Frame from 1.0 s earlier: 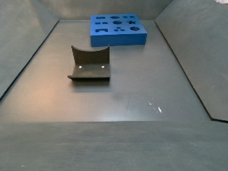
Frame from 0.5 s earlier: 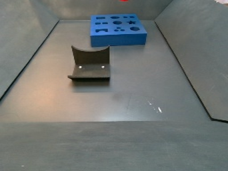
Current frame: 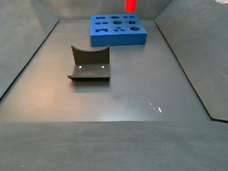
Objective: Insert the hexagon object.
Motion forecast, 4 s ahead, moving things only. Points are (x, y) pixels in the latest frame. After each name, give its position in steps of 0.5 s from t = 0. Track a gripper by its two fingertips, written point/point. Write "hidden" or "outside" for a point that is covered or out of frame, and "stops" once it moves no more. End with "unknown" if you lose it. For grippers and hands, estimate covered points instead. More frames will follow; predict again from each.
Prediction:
red hexagonal peg: (131, 3) (138, 8) (138, 10) (139, 11) (139, 10) (139, 11) (137, 13) (137, 18) (136, 19)
robot gripper: outside outside (135, 1)/(147, 0) (136, 1)/(147, 1) outside (135, 1)/(146, 1) (133, 3)/(145, 2) (132, 11)/(144, 10) (132, 12)/(143, 12)

